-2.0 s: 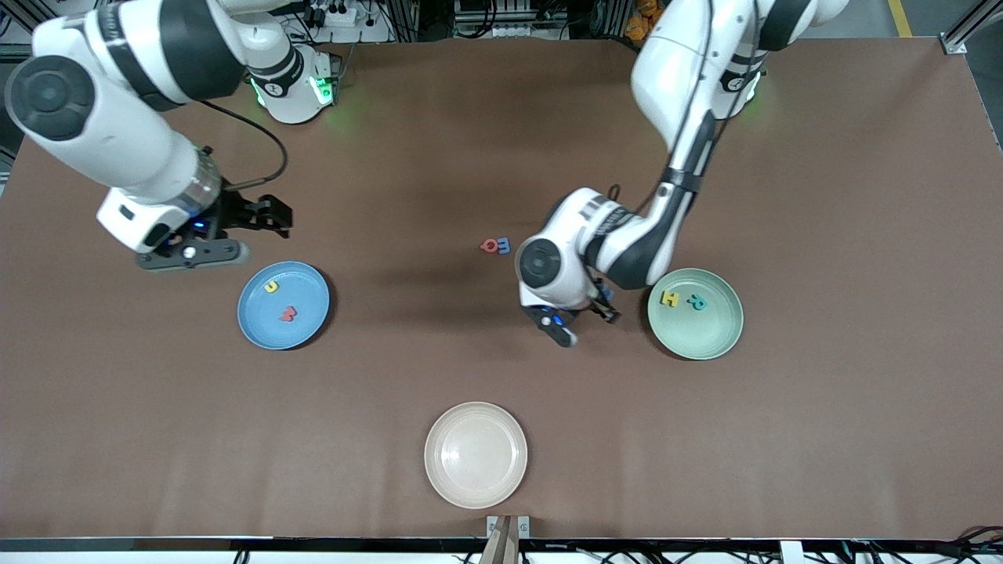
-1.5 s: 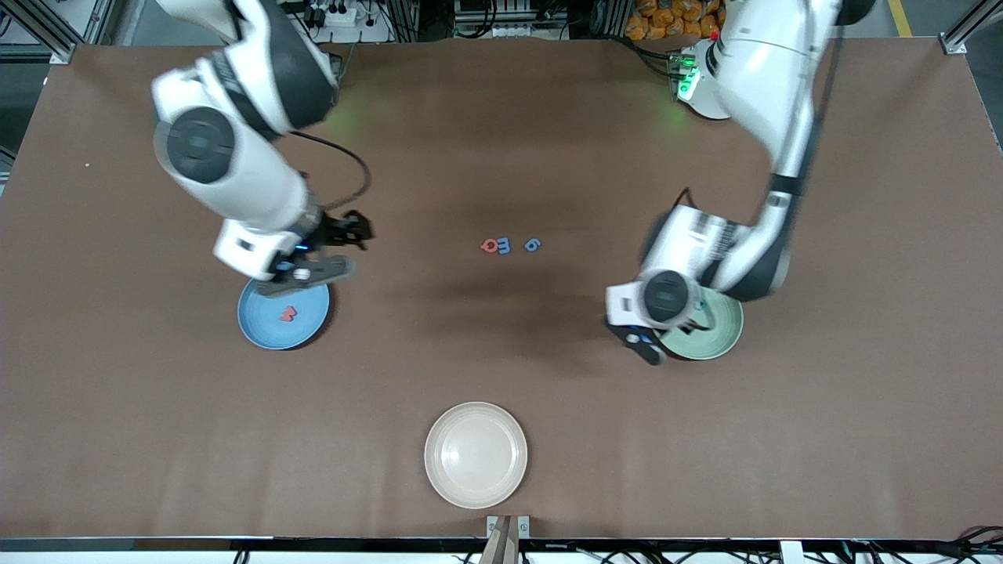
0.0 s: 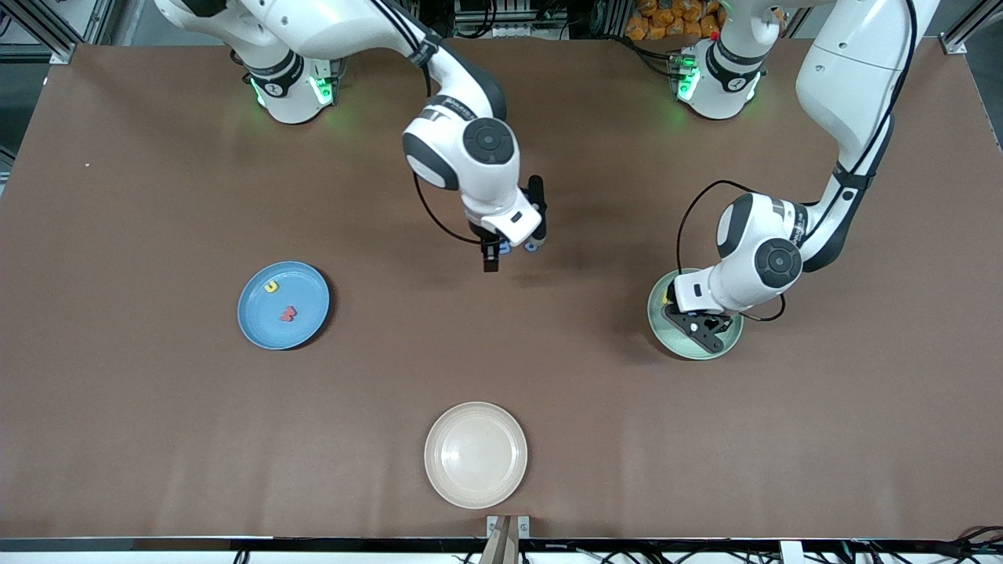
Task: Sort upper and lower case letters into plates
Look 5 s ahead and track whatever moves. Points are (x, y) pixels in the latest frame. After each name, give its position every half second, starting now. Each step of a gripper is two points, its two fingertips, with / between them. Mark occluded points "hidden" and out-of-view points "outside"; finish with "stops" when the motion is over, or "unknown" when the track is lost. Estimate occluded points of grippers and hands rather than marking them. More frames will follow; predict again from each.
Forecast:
robot's left gripper: (673, 309)/(688, 321) (674, 309)/(690, 321) (673, 308)/(694, 323) (664, 307)/(689, 324) (628, 301)/(656, 316) (631, 303)/(660, 318) (627, 304)/(667, 324) (627, 305)/(667, 325) (566, 294)/(606, 314) (484, 268)/(525, 281) (482, 257)/(517, 274)
robot's right gripper: (490, 265)/(489, 231) (497, 259)/(494, 228) (504, 259)/(500, 231) (502, 258)/(498, 231) (501, 259)/(497, 234) (502, 258)/(499, 234) (505, 252)/(503, 236) (500, 244)/(501, 229) (374, 240)/(386, 223) (228, 253)/(245, 241) (261, 274)/(279, 266)

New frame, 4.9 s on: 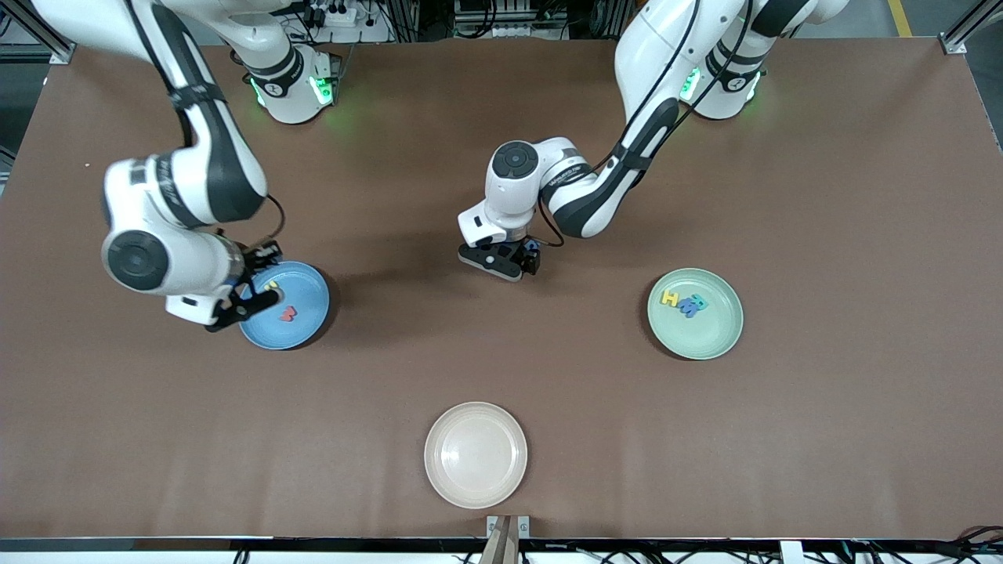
robot's left gripper: (481, 259)/(518, 274) (476, 248)/(509, 268) (481, 233)/(512, 254) (486, 230)/(514, 253) (488, 234)/(508, 249) (481, 237)/(501, 251) (482, 238)/(500, 251) (480, 239)/(497, 252) (481, 242)/(493, 251) (481, 243)/(493, 251) (493, 258)/(505, 266)
robot's right gripper: (252, 268)/(270, 260) (260, 284)/(278, 276) (225, 290)/(270, 273) (133, 271)/(190, 258) (104, 256)/(164, 246) (109, 254)/(168, 250) (113, 254)/(172, 250) stops

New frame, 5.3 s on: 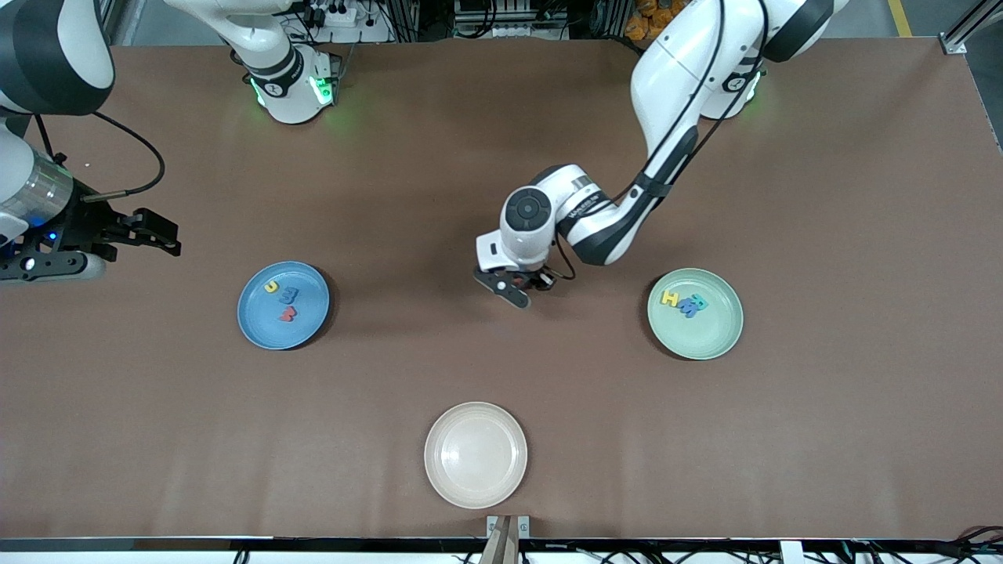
robot's left gripper: (516, 275)/(528, 284) (569, 288)/(583, 297) (651, 319)/(666, 329) (686, 316)/(700, 324) (691, 317)/(705, 325) (695, 314)/(731, 332) (714, 331)/(757, 347) (725, 349)/(772, 352) (767, 341)/(823, 343) (802, 300)/(865, 298) (797, 248)/(863, 247)
robot's right gripper: (118, 255)/(177, 250) (148, 257)/(206, 248) (242, 265)/(296, 247) (343, 276)/(389, 250) (431, 245)/(474, 221) (489, 236)/(527, 216) (522, 227)/(556, 210) (519, 246)/(550, 227) (517, 254)/(545, 234) stops

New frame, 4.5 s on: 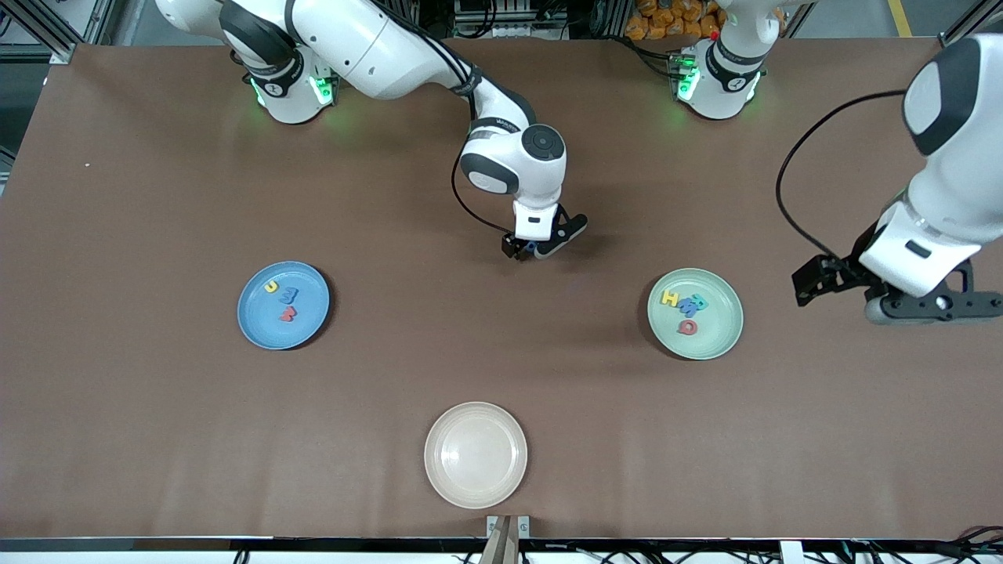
robot's left gripper: (801, 302)/(864, 300) (798, 250)/(864, 248) (754, 211)/(818, 221) (727, 198)/(789, 202) (742, 207)/(802, 209) (747, 222)/(803, 225) (743, 221)/(800, 225) (740, 220)/(797, 227) (745, 222)/(802, 228) (759, 235)/(818, 240) (798, 259)/(861, 261)
robot's right gripper: (516, 256)/(542, 237) (517, 255)/(540, 238) (525, 252)/(537, 243) (525, 254)/(538, 246) (454, 255)/(471, 249) (314, 270)/(331, 269) (276, 287)/(292, 286) (274, 293)/(308, 292) (229, 275)/(278, 274) (161, 236)/(217, 239) (119, 233)/(177, 238)

